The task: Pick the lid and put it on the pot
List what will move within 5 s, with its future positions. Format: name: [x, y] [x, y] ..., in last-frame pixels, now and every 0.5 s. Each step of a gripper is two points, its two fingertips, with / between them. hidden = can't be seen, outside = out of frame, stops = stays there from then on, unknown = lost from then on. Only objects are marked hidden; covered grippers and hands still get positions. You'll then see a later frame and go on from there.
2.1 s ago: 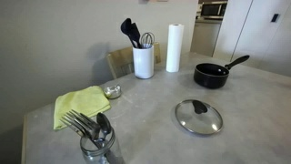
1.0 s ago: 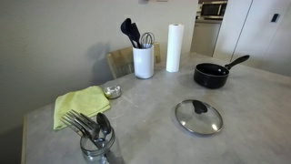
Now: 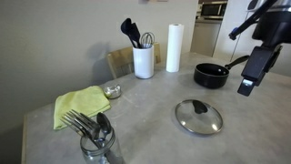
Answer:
glass lid with black knob: [199, 116] [199, 116] [199, 116] [199, 116] [199, 116] [199, 116] [200, 117] [204, 111] [204, 97] [207, 79] [211, 62]
gripper: [252, 84]/[243, 93] [225, 90]/[211, 98] [220, 91]/[205, 99] [219, 97]/[203, 105] [213, 104]/[195, 111] [202, 101]/[186, 106] [200, 107]/[192, 109] [205, 106]/[198, 109] [201, 87]/[196, 90] [202, 64]/[201, 67] [205, 55]/[207, 57]

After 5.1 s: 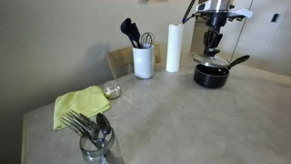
glass lid with black knob: [211, 60] [215, 58] [215, 60] [214, 65] [213, 67] [212, 67] [212, 68] [213, 69] [216, 71] [220, 75] [217, 74]
black saucepan: [213, 75] [213, 75] [213, 75] [213, 75] [212, 75] [212, 76] [212, 76] [213, 77] [216, 79] [220, 82] [218, 81]
gripper: [206, 55]/[209, 56] [210, 54]/[213, 55] [211, 55]/[212, 57] [211, 62]/[212, 63] [209, 63]/[210, 65] [208, 62]/[209, 64] [207, 62]/[208, 65] [209, 63]/[209, 67] [212, 66]/[212, 69] [217, 70]/[216, 72] [214, 68]/[213, 70]

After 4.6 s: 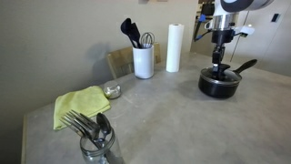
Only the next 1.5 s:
glass lid with black knob: [221, 75] [216, 73] stops
gripper: [217, 69]/[216, 71] [213, 67]/[212, 69] [211, 68]/[210, 71] [212, 56]/[211, 62]

